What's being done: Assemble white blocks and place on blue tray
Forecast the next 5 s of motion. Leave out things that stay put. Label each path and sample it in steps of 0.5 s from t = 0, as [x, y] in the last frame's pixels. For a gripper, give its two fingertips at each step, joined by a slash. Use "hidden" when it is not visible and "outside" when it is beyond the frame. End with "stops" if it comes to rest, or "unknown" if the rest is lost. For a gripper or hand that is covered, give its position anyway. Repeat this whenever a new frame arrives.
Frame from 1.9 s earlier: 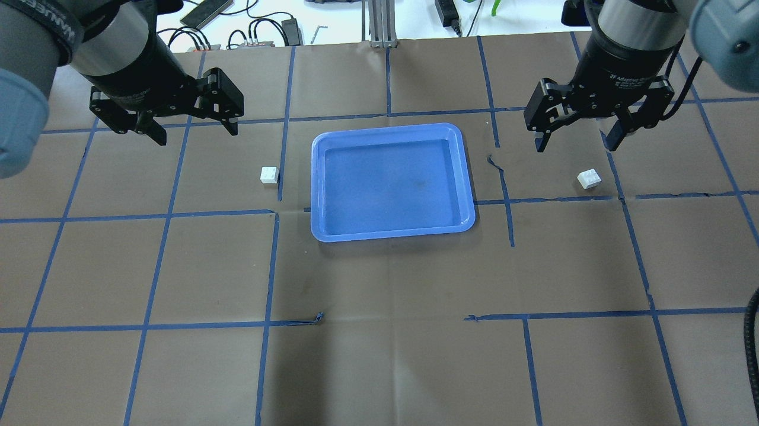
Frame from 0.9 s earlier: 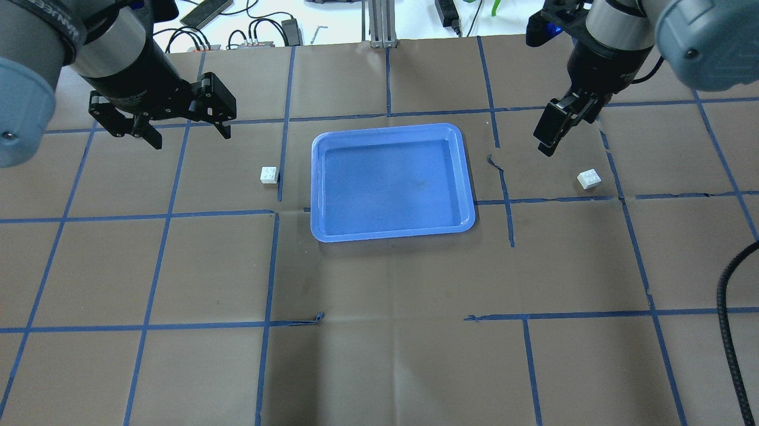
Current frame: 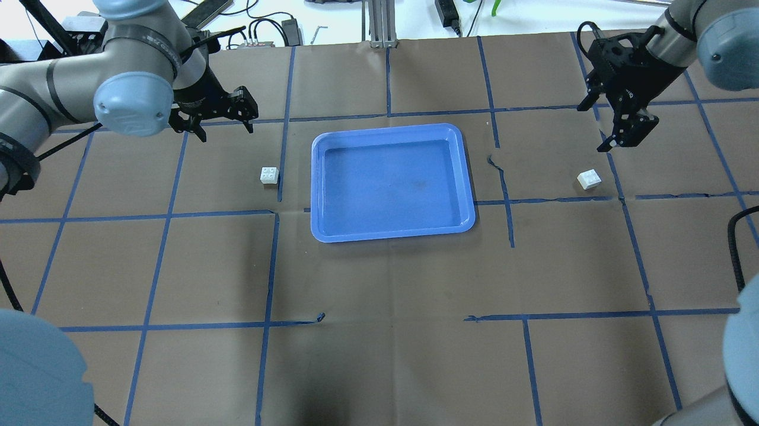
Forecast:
white block: [269, 175] [269, 175] [269, 175] [269, 175] [267, 172] hidden hidden hidden hidden hidden [385, 196]
white block: [588, 179] [588, 179] [588, 179] [588, 179] [588, 179] [590, 172] [592, 164] [594, 156] [588, 151] [557, 164] [540, 168]
robot's left gripper: [206, 138]/[249, 129] [231, 150]/[268, 143] [250, 169]/[285, 164] [258, 176]/[282, 173] [262, 168]/[276, 169] [305, 155]/[317, 163] [353, 163]/[359, 176] [383, 178]/[385, 191] [385, 184]/[387, 199] [382, 163]/[386, 197] [347, 145]/[355, 184]
robot's right gripper: [601, 149]/[583, 111] [606, 171]/[582, 137] [607, 185]/[582, 153] [605, 187]/[582, 155] [602, 187]/[582, 158] [598, 187]/[583, 164] [595, 178]/[587, 166] [600, 166]/[593, 153] [590, 158]/[586, 144] [562, 173]/[562, 158] [532, 175]/[533, 160]

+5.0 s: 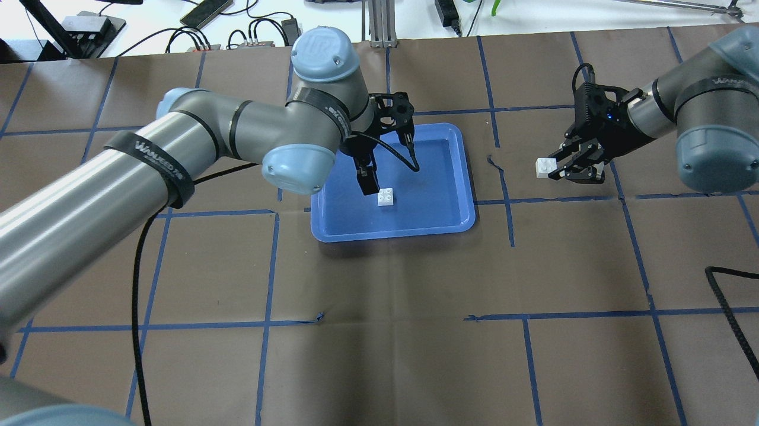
white block: [547, 168] [461, 168] [426, 181] [406, 191] [401, 194] stops
robot's left gripper: [351, 145]/[360, 184] [277, 152]/[291, 193] [216, 154]/[251, 186] [178, 170]/[236, 176] [169, 163]/[231, 155] [167, 159]/[229, 148] stops
robot's right gripper: [537, 175]/[537, 160] [467, 176]/[467, 161] [423, 188]/[422, 174] [411, 198]/[411, 184] [403, 202]/[403, 188] [402, 202]/[402, 189] [402, 203]/[402, 190] [402, 204]/[402, 190] [402, 205]/[402, 188] [402, 206]/[402, 188] [404, 209]/[407, 176]

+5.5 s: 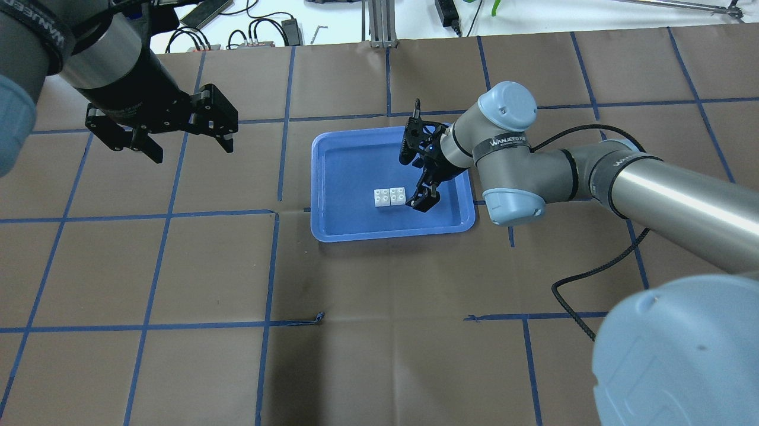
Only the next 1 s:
robot's right gripper: [419, 197]/[431, 161] [456, 163]/[485, 135] [503, 148]/[554, 136]

